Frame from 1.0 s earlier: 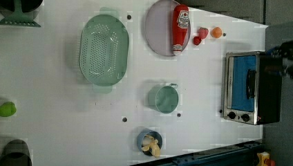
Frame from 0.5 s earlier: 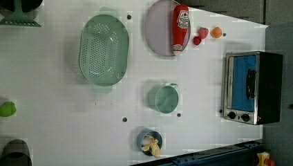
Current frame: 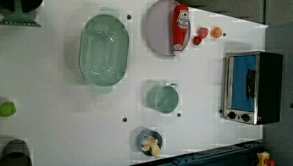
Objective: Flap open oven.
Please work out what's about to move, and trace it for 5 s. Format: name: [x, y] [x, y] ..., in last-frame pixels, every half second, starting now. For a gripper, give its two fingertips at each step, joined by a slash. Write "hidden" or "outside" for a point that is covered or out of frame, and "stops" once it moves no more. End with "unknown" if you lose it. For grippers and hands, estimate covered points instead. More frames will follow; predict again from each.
blue oven door with black handle: [243, 83] [243, 83] [243, 83] [243, 83] [243, 83] [243, 83] [243, 83] [236, 83] [229, 82] [222, 82] [218, 82]
robot gripper: [291, 105]/[291, 106] [283, 106]/[284, 107] [280, 95]/[281, 97] [271, 86]/[272, 88] [257, 84]/[259, 86] [252, 84]/[254, 86] [248, 84]/[251, 85] [235, 83]/[239, 84] [223, 82]/[226, 84] [214, 82]/[217, 84] [211, 79]/[214, 81]

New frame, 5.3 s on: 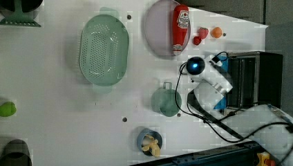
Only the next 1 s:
robot gripper: [212, 76]/[215, 79] [206, 67]/[209, 70] [226, 60]/[229, 64]

